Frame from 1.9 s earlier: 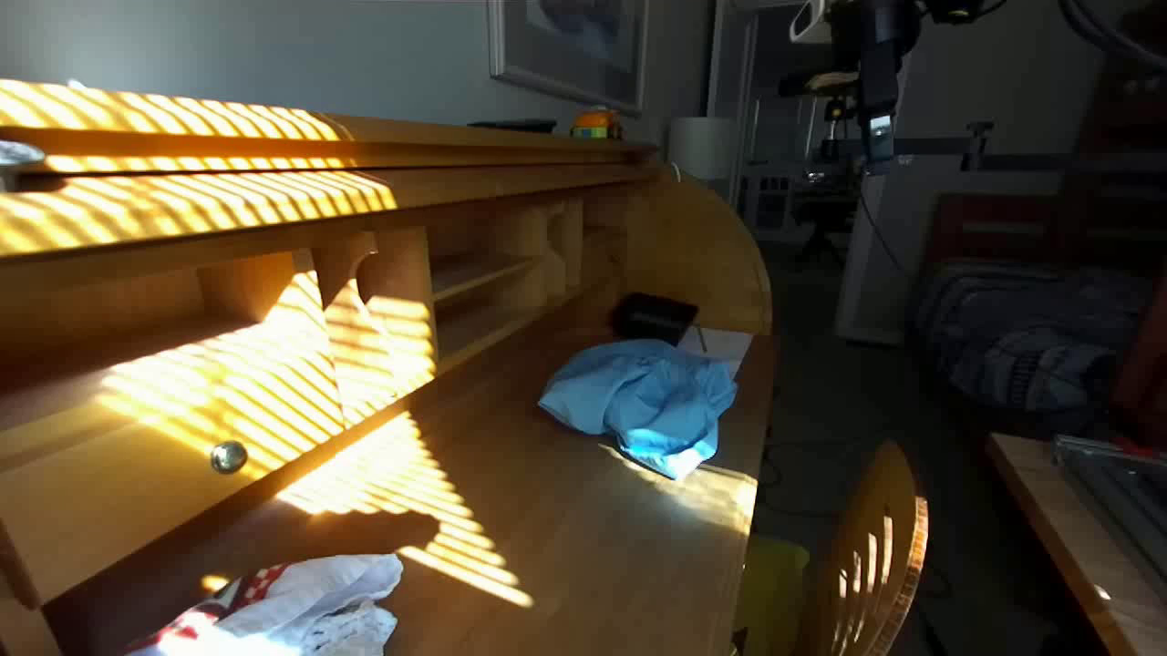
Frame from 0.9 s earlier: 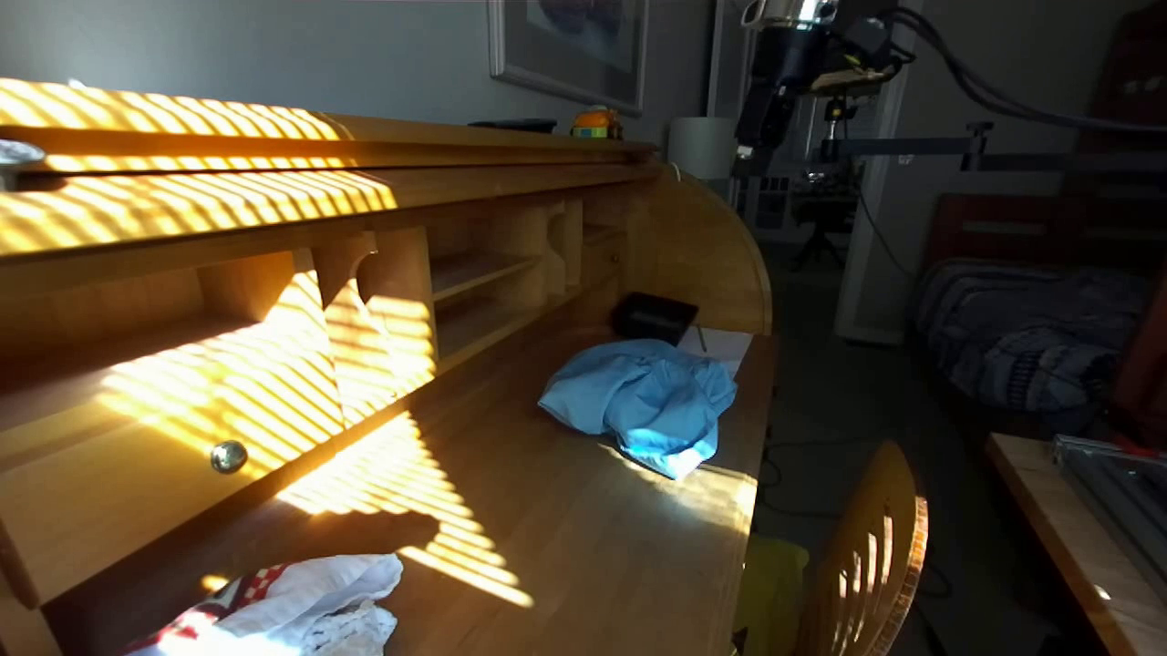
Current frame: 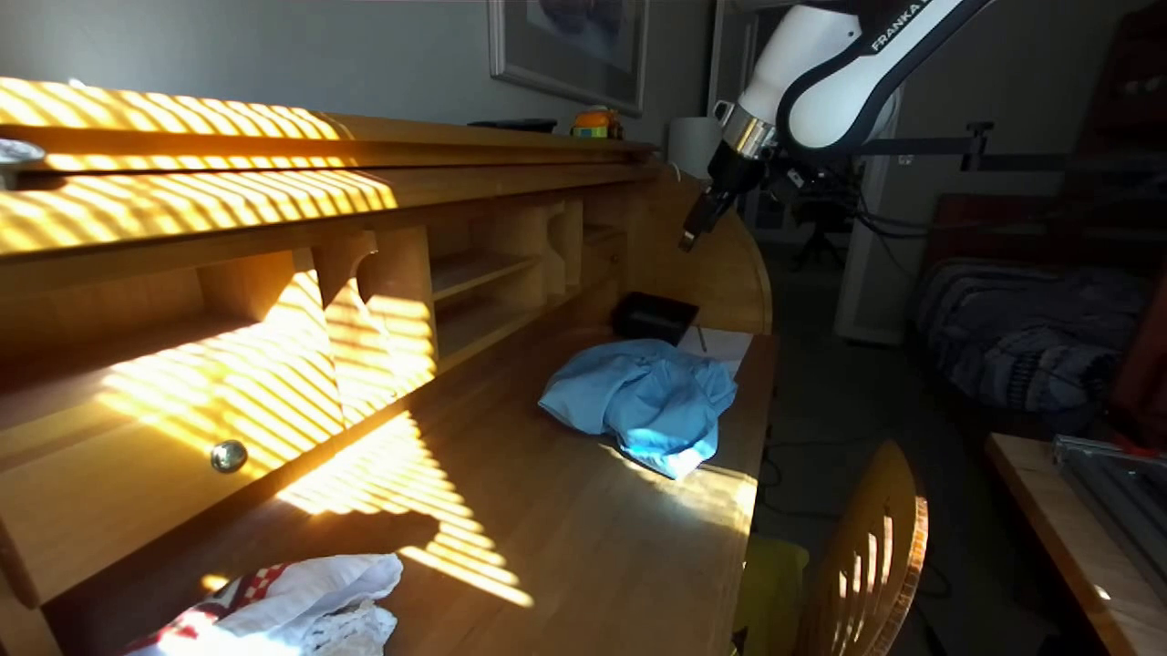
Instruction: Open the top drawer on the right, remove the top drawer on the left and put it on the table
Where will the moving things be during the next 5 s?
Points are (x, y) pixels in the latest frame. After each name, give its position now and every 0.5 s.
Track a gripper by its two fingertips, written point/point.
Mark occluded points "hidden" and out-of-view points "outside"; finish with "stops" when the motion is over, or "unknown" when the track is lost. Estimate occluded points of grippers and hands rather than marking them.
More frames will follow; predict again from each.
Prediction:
gripper: (706, 233)/(686, 251) (706, 239)/(685, 257) (685, 244)/(663, 261) (666, 239)/(644, 253) (653, 236)/(631, 248) (644, 245)/(623, 256) (636, 251)/(616, 261) (628, 257)/(615, 263) stops

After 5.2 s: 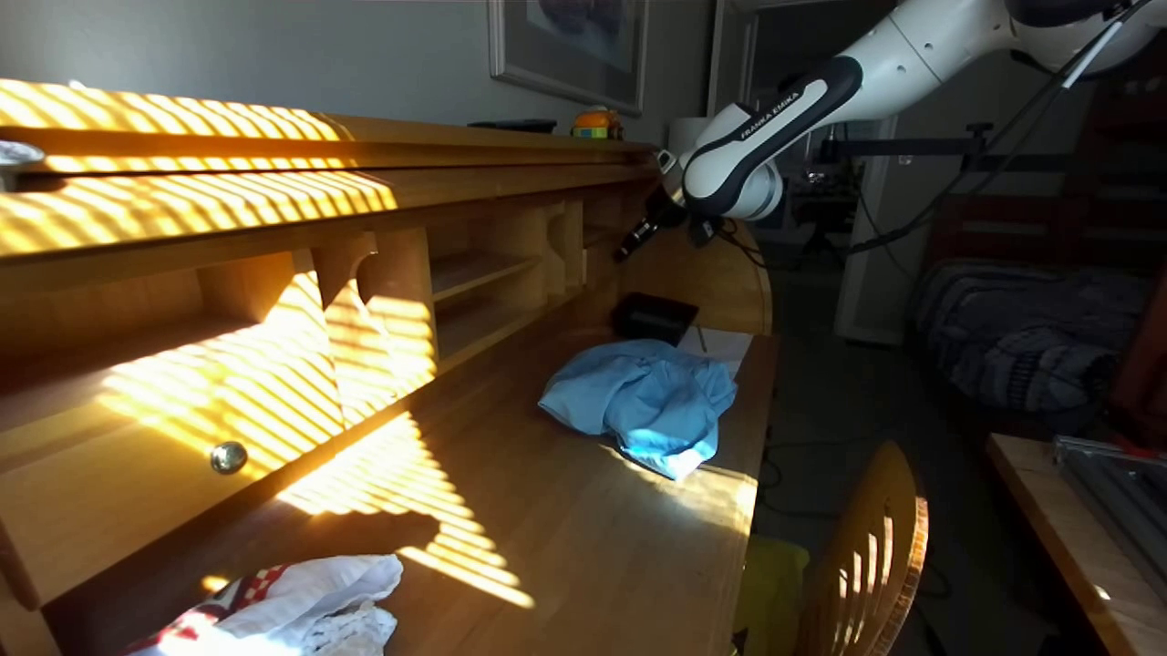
gripper: (625, 258)/(621, 262) (629, 259)/(625, 263) (637, 266)/(634, 270) (660, 299)/(657, 305) (663, 266)/(654, 284) (655, 246)/(638, 266) (647, 240)/(627, 256) (642, 250)/(621, 261) (631, 261)/(621, 265) stops

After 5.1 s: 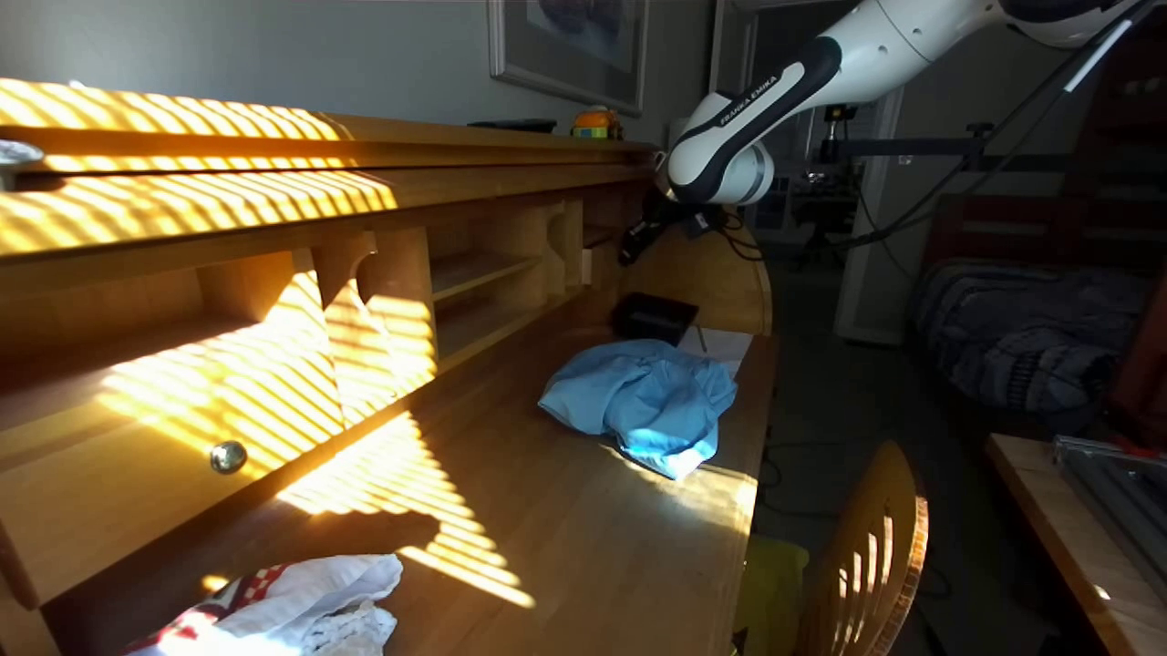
gripper: (632, 263)/(626, 266) (643, 265)/(638, 268) (649, 266)/(644, 269) (650, 266)/(645, 269) (655, 267)/(650, 270) (660, 268)/(655, 272) (662, 268)/(657, 272) (663, 269)/(658, 272) stops

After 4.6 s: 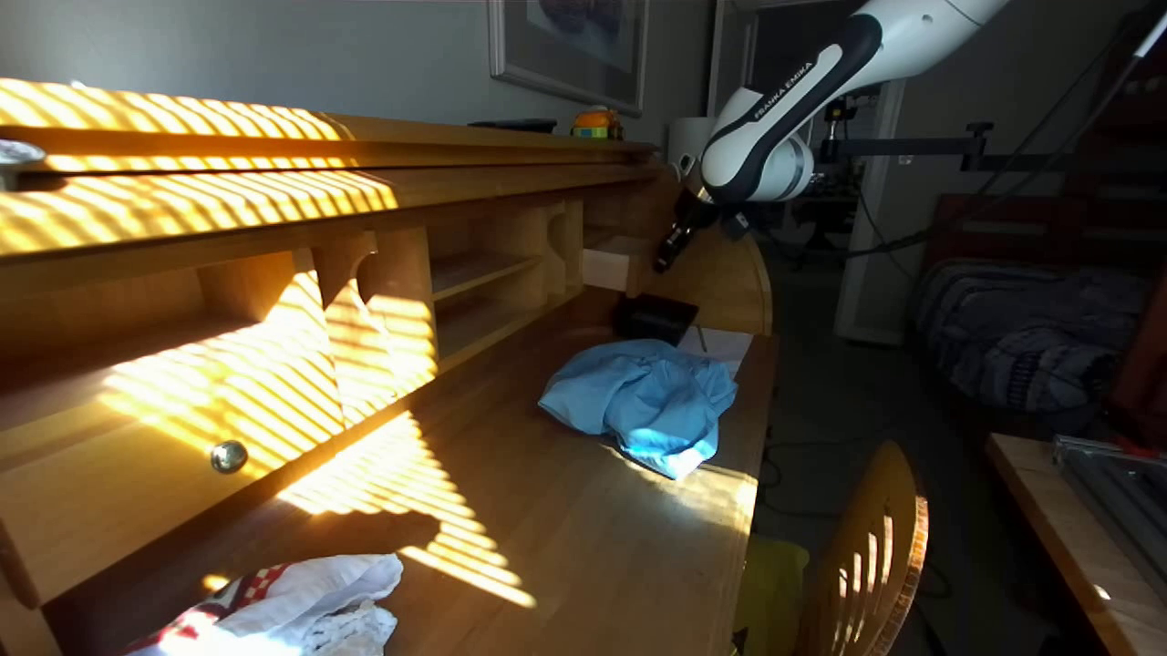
gripper: (666, 270)/(661, 274) (673, 271)/(668, 275) (673, 271)/(668, 275) (672, 271)/(668, 275) (671, 271)/(666, 275) (670, 271)/(664, 275) (670, 271)/(663, 275) (678, 267)/(660, 279) (684, 262)/(665, 280) (683, 254)/(667, 272) (670, 236)/(650, 253)

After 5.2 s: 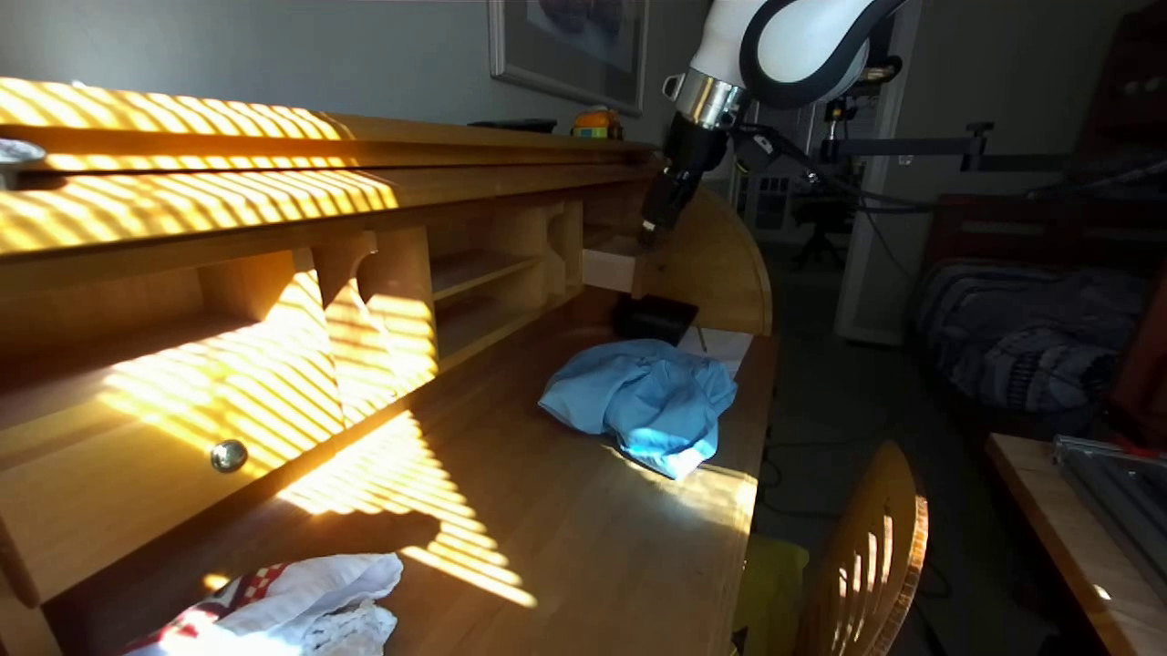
gripper: (666, 230)/(645, 245) (663, 214)/(633, 224) (665, 210)/(635, 219) (611, 220)/(575, 223) (499, 236)/(443, 231) (459, 302)/(390, 315) (461, 314)/(392, 332) (413, 326)/(315, 356) (371, 357)/(262, 413) (320, 373)/(206, 438) (304, 391)/(194, 458)

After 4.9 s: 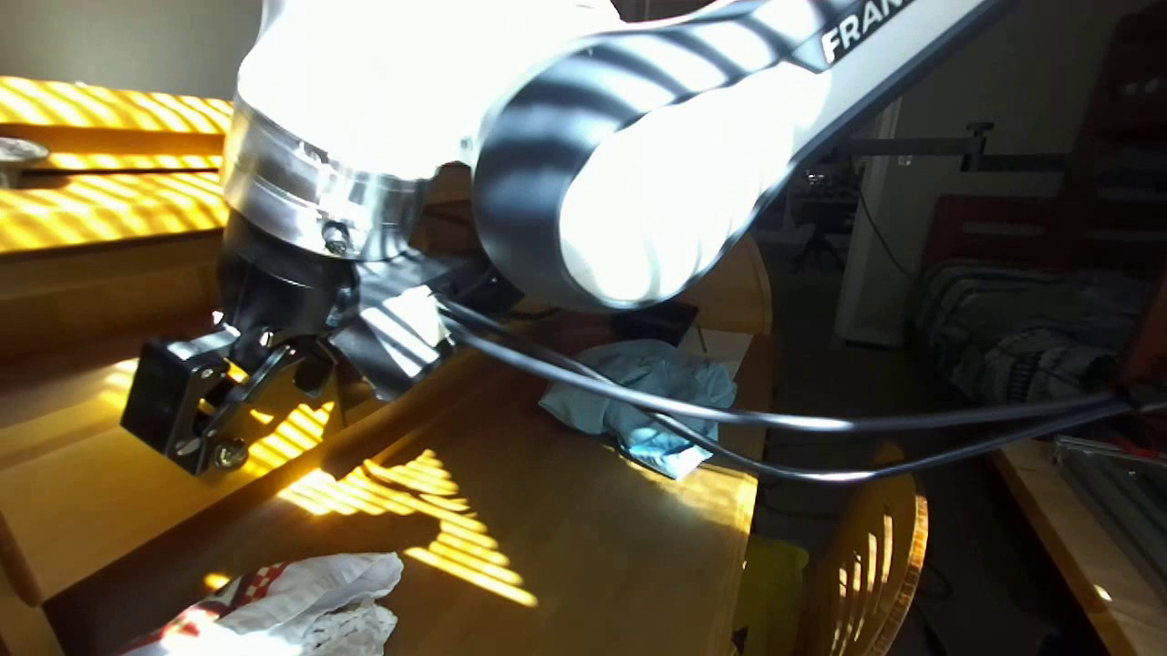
wooden drawer with metal knob: (166, 463) (166, 463) (166, 463) (166, 463) (166, 463) (162, 465) (162, 465) (171, 468) (179, 477) (187, 485) (193, 492)
gripper: (303, 390)/(192, 457) (289, 394)/(173, 459) (286, 408)/(162, 472) (272, 433)/(189, 476) (245, 448)/(212, 465) (243, 452)/(209, 469) (243, 453)/(208, 469) (255, 456)/(221, 471) (275, 467)/(241, 485) (286, 473)/(252, 491) (289, 477)/(256, 494)

